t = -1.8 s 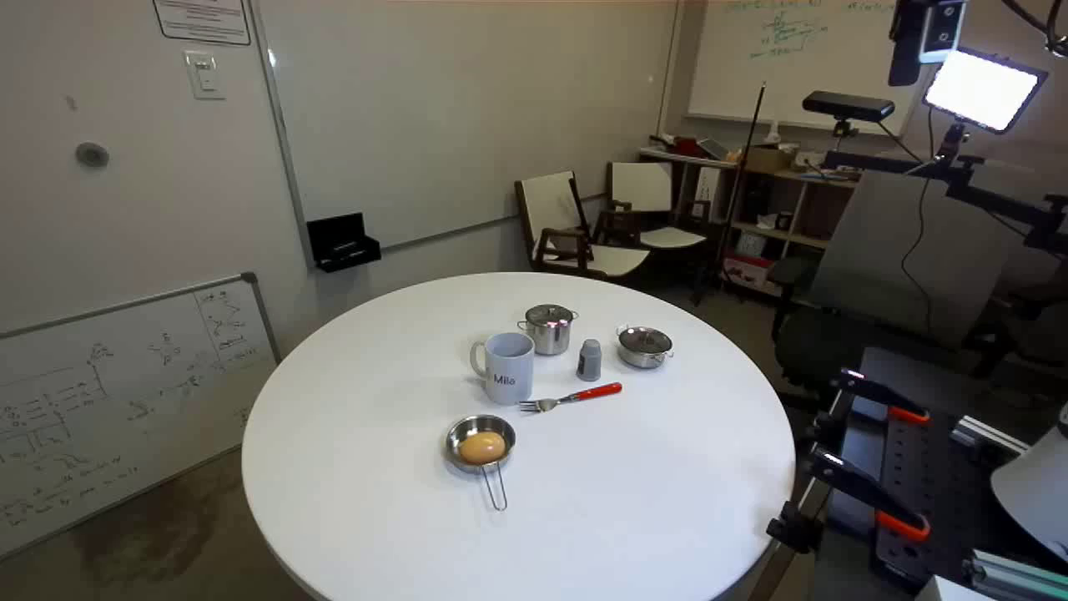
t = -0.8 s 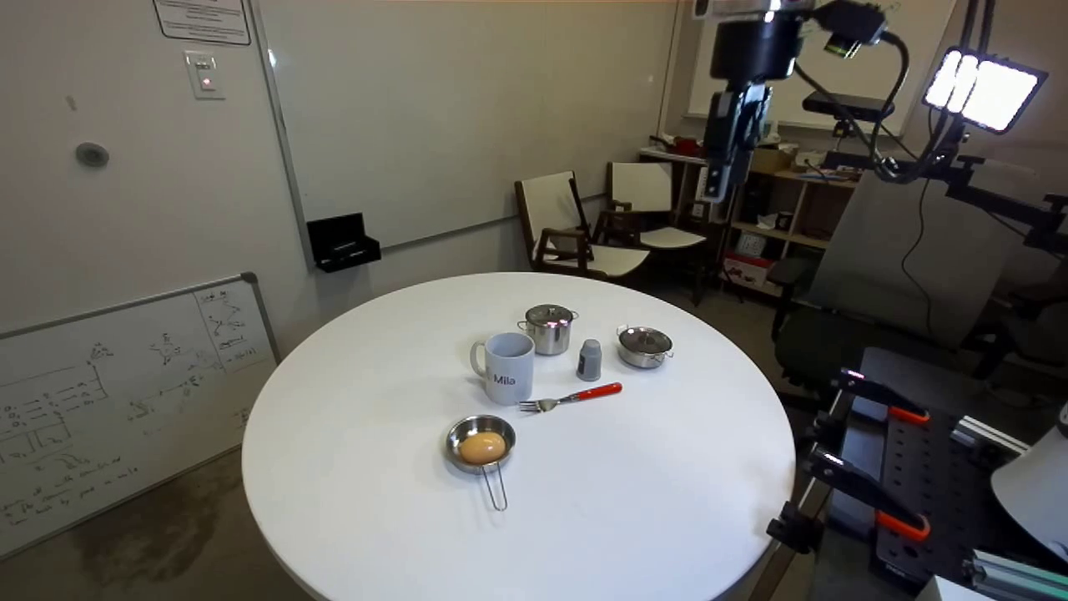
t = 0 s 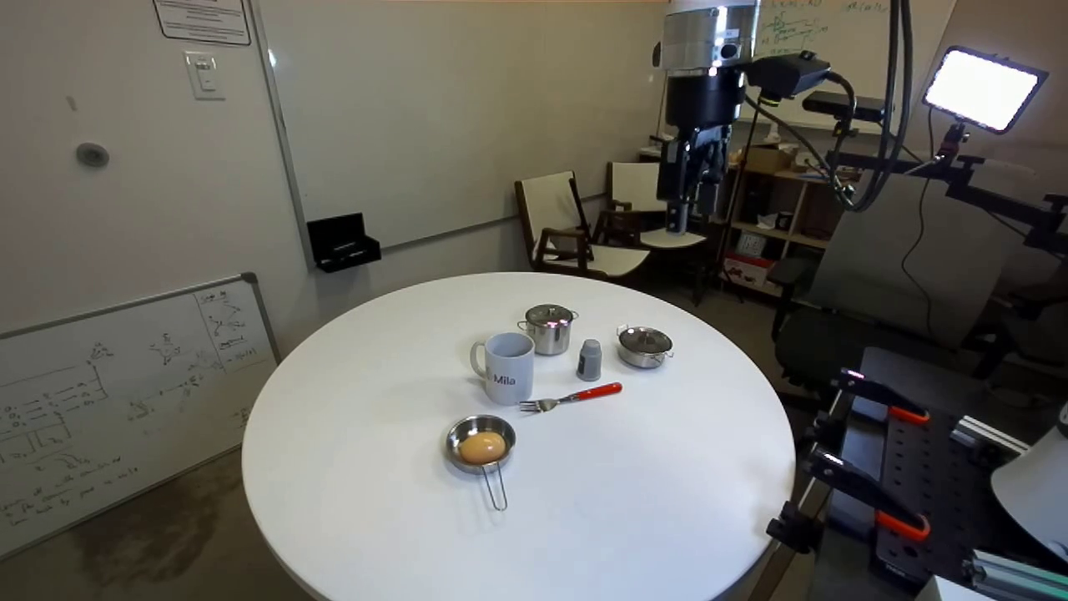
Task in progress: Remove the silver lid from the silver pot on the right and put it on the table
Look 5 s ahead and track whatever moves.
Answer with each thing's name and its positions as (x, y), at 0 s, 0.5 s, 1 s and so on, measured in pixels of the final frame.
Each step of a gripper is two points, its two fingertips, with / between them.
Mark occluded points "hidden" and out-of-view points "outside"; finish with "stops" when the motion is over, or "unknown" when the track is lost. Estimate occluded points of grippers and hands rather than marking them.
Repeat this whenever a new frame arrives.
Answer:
gripper: (702, 212)/(674, 234) (629, 263)/(590, 273) (576, 288)/(538, 300) (574, 291)/(536, 304) (588, 298)/(551, 310) (579, 299)/(542, 310) (567, 290)/(532, 301) (565, 291)/(530, 303) (569, 293)/(533, 305) stops

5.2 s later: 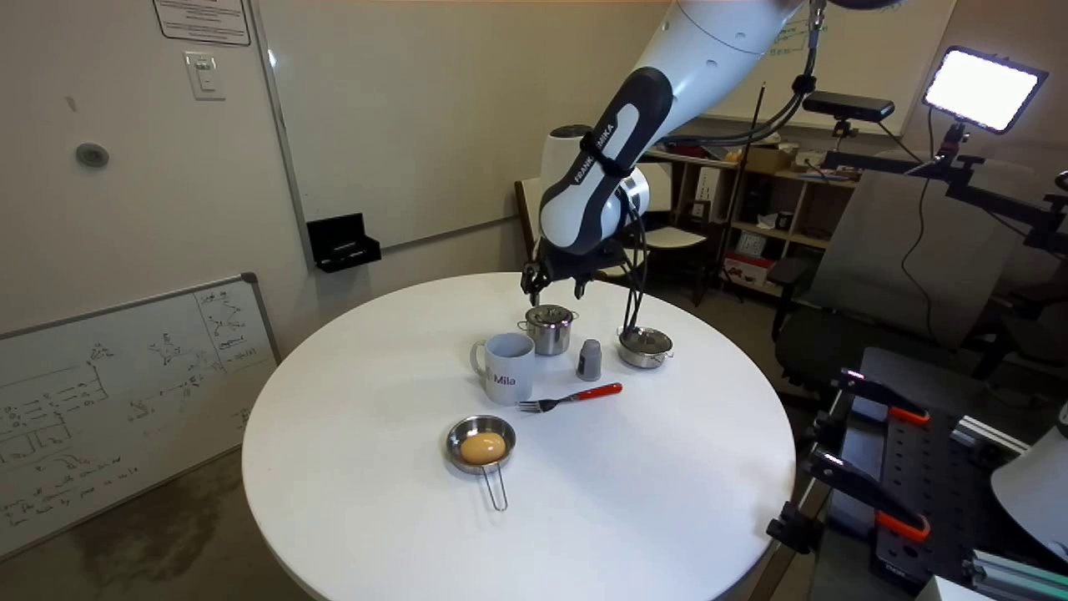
silver pot lid: (549, 314) (549, 314) (551, 314) (552, 314) (556, 297) (568, 281) (612, 290) (643, 309) (644, 320) (632, 344) (611, 377)
gripper: (575, 295)/(537, 304) (576, 299)/(537, 308) (565, 304)/(542, 309) (557, 305)/(549, 307) (554, 296)/(546, 297) (570, 269)/(562, 270) (617, 280)/(608, 281) (648, 304)/(640, 306) (647, 310)/(641, 313) (630, 333)/(625, 336) (607, 362)/(602, 367)

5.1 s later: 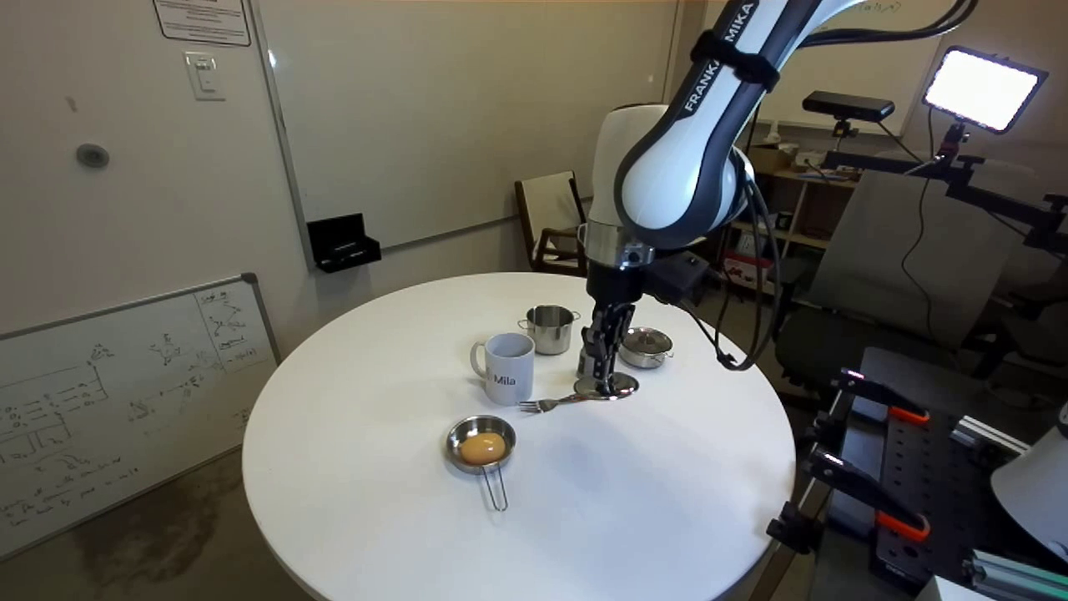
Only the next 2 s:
silver pot lid: (606, 386) (595, 414) (588, 421) (585, 428) (584, 429)
gripper: (603, 373)/(598, 378) (593, 402)/(588, 408) (587, 409)/(582, 415) (588, 411)/(577, 424) (596, 383)/(571, 410)

